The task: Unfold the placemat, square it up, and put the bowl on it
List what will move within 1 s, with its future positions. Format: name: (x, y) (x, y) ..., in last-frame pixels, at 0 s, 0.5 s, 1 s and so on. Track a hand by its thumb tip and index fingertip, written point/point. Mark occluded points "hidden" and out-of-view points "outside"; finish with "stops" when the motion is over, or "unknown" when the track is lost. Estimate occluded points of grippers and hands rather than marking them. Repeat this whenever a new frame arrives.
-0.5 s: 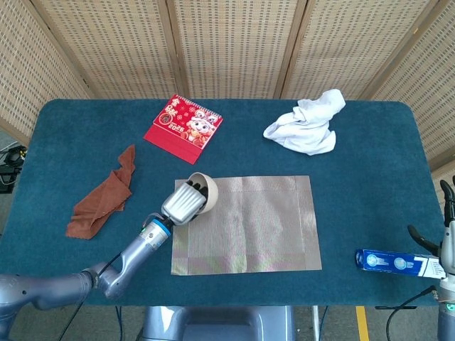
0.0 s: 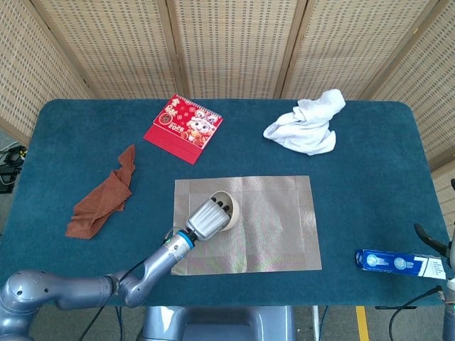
cream bowl: (223, 211) (237, 215) (250, 223)
left robot hand: (226, 221)/(228, 209) (238, 222)/(242, 210) (244, 219)/(249, 204)

